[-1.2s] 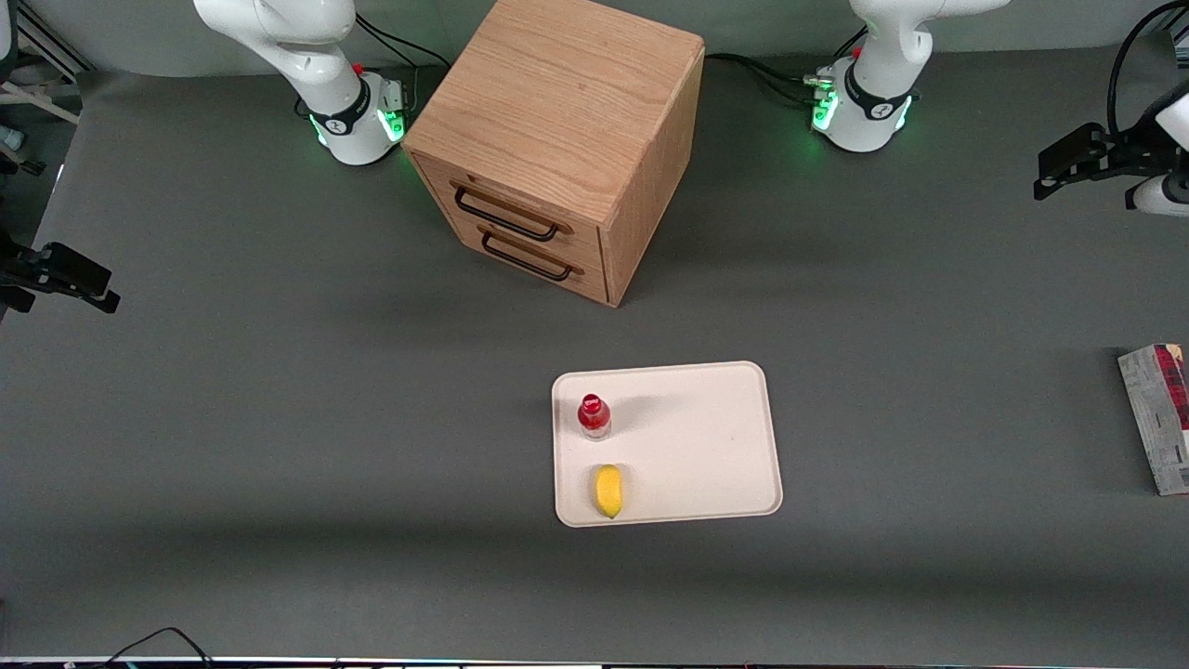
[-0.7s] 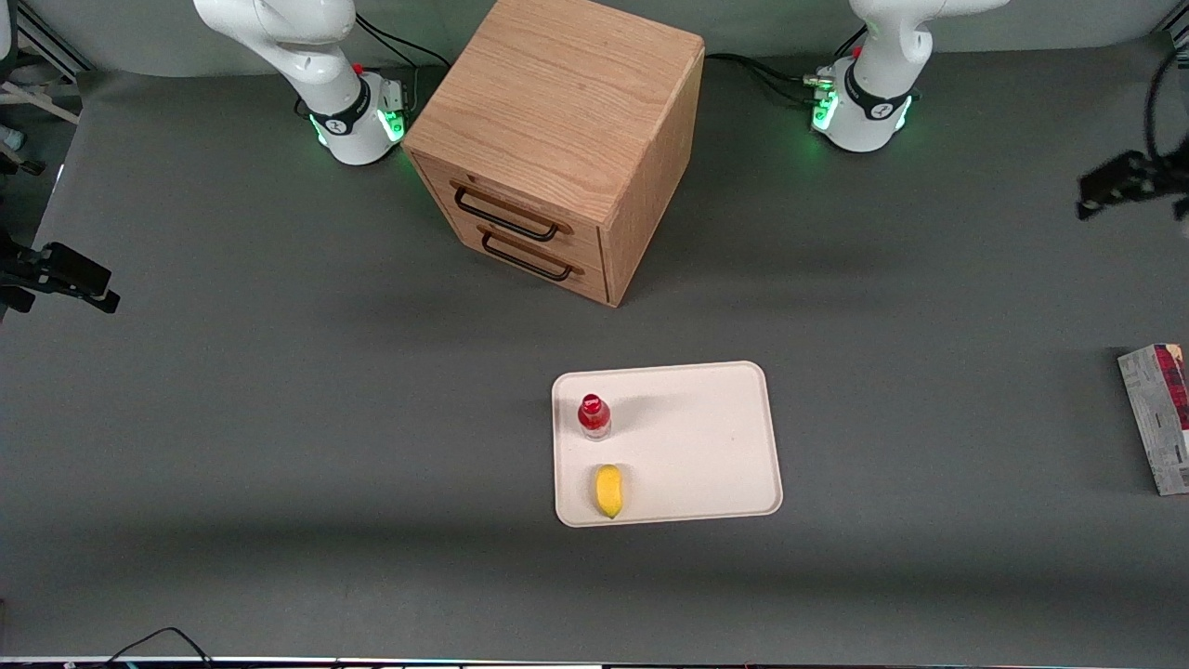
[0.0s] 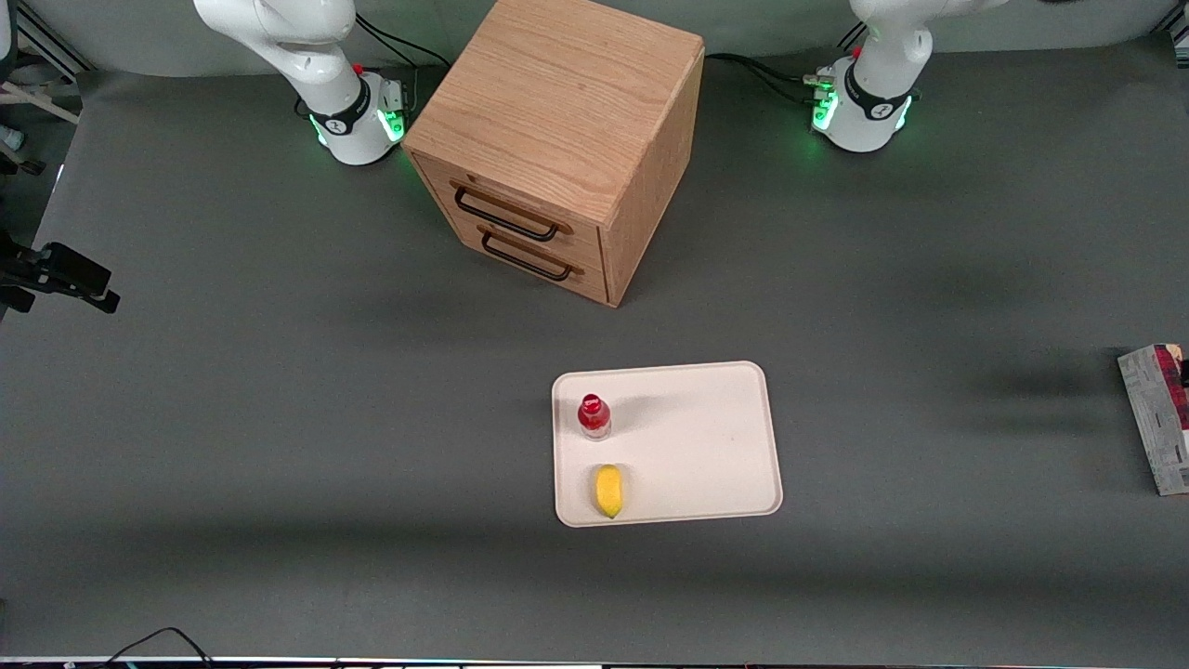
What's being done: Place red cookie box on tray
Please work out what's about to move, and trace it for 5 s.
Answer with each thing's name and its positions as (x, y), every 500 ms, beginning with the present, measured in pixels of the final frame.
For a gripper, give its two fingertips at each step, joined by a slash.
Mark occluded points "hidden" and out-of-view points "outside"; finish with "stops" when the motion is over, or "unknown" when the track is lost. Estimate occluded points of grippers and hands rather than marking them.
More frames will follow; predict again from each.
red cookie box: (1167, 418) (1173, 421) (1179, 424) (1185, 427) (1075, 424) (964, 420) (863, 418) (822, 430) (780, 443) (762, 448) (762, 448)
right gripper: outside outside outside outside outside outside (830, 412)/(848, 397) (801, 417)/(816, 407) (772, 423)/(783, 416) (858, 364)/(862, 351) (972, 251)/(973, 226)

